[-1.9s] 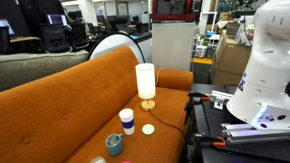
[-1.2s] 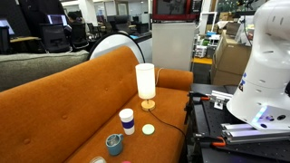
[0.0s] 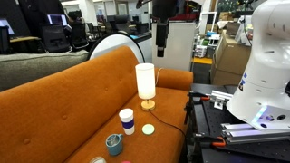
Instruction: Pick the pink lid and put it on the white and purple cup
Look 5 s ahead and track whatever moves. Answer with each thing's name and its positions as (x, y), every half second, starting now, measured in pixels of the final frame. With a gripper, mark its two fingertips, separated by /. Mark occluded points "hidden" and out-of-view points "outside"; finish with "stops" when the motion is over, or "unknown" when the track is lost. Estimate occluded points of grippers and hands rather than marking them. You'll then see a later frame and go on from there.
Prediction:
gripper: (162, 47)/(160, 56) (161, 49)/(159, 57) (151, 83)/(144, 95) (142, 102)/(132, 117) (140, 106)/(129, 121) (132, 133)/(123, 151) (128, 139)/(120, 158) (127, 143)/(118, 161) (130, 158)/outside outside (128, 161)/outside

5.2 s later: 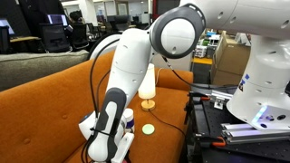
pink lid: (126, 161) (126, 161) (126, 161) (126, 161) hidden hidden hidden (134, 154) (140, 133) (141, 118) (142, 113)
gripper: (128, 161)/outside (129, 161)/outside (130, 160)/outside (129, 161)/outside outside outside (137, 161)/outside (139, 147)/(132, 161) (149, 120)/(141, 130) (147, 107)/(140, 116) (148, 107)/(140, 116)

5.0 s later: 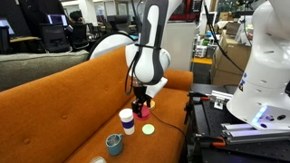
pink lid: (142, 113) (134, 108) (130, 105) (129, 106) (128, 107) (127, 108) (125, 109) (124, 110) (125, 111) (126, 112) (127, 113)
gripper: (148, 107)/(140, 116) (140, 102)/(134, 111) (135, 101)/(129, 110) (135, 101)/(130, 110) (133, 102)/(128, 111) (130, 102)/(127, 111) (127, 103)/(126, 112) (126, 104)/(125, 113) (127, 105)/(127, 113) (128, 106)/(128, 114) (129, 108)/(129, 116)

